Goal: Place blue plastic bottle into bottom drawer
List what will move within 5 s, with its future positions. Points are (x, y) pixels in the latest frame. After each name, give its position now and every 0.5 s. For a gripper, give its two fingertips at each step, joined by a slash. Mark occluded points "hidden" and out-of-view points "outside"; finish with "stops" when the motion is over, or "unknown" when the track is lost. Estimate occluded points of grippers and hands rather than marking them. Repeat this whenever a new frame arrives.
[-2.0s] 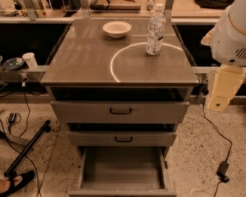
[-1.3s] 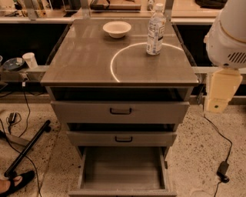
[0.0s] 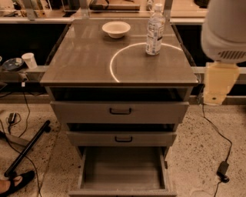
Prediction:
robot gripper with yellow fingers: (211, 103)/(209, 34) (208, 101)/(212, 20) (206, 100)/(211, 13) (205, 100)/(210, 11) (195, 101)/(199, 25) (186, 103)/(190, 39) (185, 101)/(191, 37) (183, 88)/(188, 28) (181, 77)/(185, 20) (181, 71)/(187, 20) (178, 67)/(184, 28)

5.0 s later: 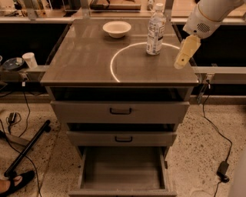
robot gripper with yellow fingers: (178, 67)/(184, 28) (179, 67)/(181, 28) (180, 66)/(170, 27) (179, 65)/(166, 24) (178, 65)/(161, 24) (167, 57)/(150, 11) (163, 54)/(147, 7) (161, 48)/(149, 2) (160, 44)/(152, 0) (160, 43)/(153, 0) (160, 44)/(155, 3)

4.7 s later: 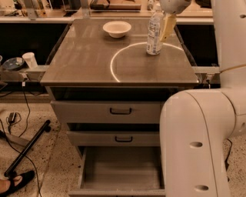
robot gripper with yellow fingers: (160, 43)/(153, 0) (159, 45)/(156, 5) (158, 45)/(157, 8) (156, 45)/(156, 11) (156, 45)/(156, 12) (158, 34)/(157, 7) (157, 31)/(157, 6) (156, 32)/(156, 6) (156, 32)/(156, 6) (153, 33)/(155, 8) (147, 33)/(152, 8)

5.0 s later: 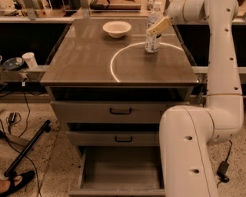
clear plastic bottle with blue label: (154, 29) (154, 29) (153, 28) (153, 28) (152, 28) (151, 27) (151, 26) (150, 26) (150, 21) (150, 14) (151, 9)
robot gripper with yellow fingers: (147, 33)/(152, 8) (146, 34)/(152, 8) (140, 38)/(148, 10) (139, 35)/(148, 12) (139, 32)/(147, 16) (140, 28)/(146, 18) (140, 27)/(145, 18) (139, 26)/(144, 18) (139, 22)/(144, 13) (140, 16)/(145, 7) (142, 12)/(146, 3)

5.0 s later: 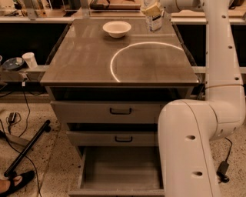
clear plastic bottle with blue label: (151, 9) (152, 7) (152, 4) (155, 2) (160, 2) (166, 1) (169, 2) (168, 4) (167, 4) stops
robot gripper with yellow fingers: (142, 12)/(146, 3) (143, 11)/(147, 2) (143, 10)/(148, 1) (146, 9)/(150, 1) (151, 8)/(155, 0) (157, 6)/(160, 0) (158, 6)/(163, 0) (158, 6)/(163, 0) (157, 5)/(162, 0) (156, 3)/(161, 0) (156, 2)/(160, 0)

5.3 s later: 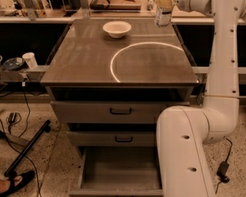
clear plastic bottle with blue label: (165, 3) (165, 3) (165, 3) (163, 2) (164, 2) (167, 1) (169, 0) (168, 0) (168, 0) (166, 0) (165, 0)
robot gripper with yellow fingers: (156, 1)/(160, 0) (157, 0)/(161, 0) (158, 0)/(161, 0) (158, 0)/(160, 0) (158, 0)/(161, 0) (161, 0)/(163, 0) outside outside outside outside outside

